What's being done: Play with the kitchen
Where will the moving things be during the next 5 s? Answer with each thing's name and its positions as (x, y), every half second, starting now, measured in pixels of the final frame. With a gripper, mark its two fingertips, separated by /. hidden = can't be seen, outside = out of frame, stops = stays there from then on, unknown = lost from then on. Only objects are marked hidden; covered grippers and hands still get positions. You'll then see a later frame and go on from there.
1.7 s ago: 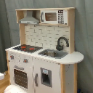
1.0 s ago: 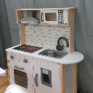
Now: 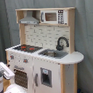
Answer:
gripper: (10, 65)/(15, 70) (12, 65)/(17, 70) (13, 63)/(19, 68) (14, 61)/(20, 66) (16, 60)/(22, 66) (20, 60)/(26, 66) (23, 59)/(28, 65) (23, 58)/(28, 64) (25, 61)/(25, 61) stops

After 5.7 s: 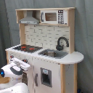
gripper: (26, 61)/(26, 61) (26, 61)/(26, 61) (26, 61)/(26, 61) (26, 61)/(26, 61) (23, 61)/(29, 61) (22, 59)/(29, 61) (19, 59)/(26, 61) (18, 58)/(24, 62) (18, 57)/(24, 62) (18, 57)/(23, 62) (18, 56)/(22, 63)

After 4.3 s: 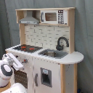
gripper: (18, 57)/(23, 62) (18, 57)/(22, 63) (17, 56)/(21, 63) (18, 54)/(20, 62) (18, 52)/(20, 60) (18, 50)/(19, 59) (19, 49)/(19, 58) (20, 48)/(19, 57) (21, 47)/(19, 55) (22, 45)/(20, 54) (24, 43)/(21, 52)

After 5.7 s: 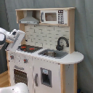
small steel pot: (50, 54) (50, 54) (50, 54) (50, 54) (50, 54) (50, 54) (50, 54) (50, 54) (50, 53) (50, 53) (52, 53)
gripper: (27, 41)/(23, 49) (30, 41)/(24, 48) (32, 40)/(26, 46) (36, 39)/(29, 45) (40, 39)/(33, 44) (44, 41)/(37, 46) (48, 44)/(41, 49) (50, 49)/(43, 53) (51, 52)/(43, 55) (50, 50)/(42, 53) (51, 54)/(43, 56)

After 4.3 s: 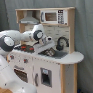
small steel pot: (50, 52) (51, 53) (52, 54) (53, 54) (52, 52) (48, 46) (41, 43) (34, 41) (29, 41) (26, 41) (25, 42)
gripper: (50, 52)/(43, 55) (50, 51)/(43, 54) (51, 55)/(43, 57) (46, 56)/(46, 56) (45, 53)/(45, 53) (42, 48)/(42, 48) (35, 44)/(35, 44) (29, 44)/(29, 44) (24, 43)/(24, 43) (21, 43)/(21, 43) (21, 45)/(21, 45)

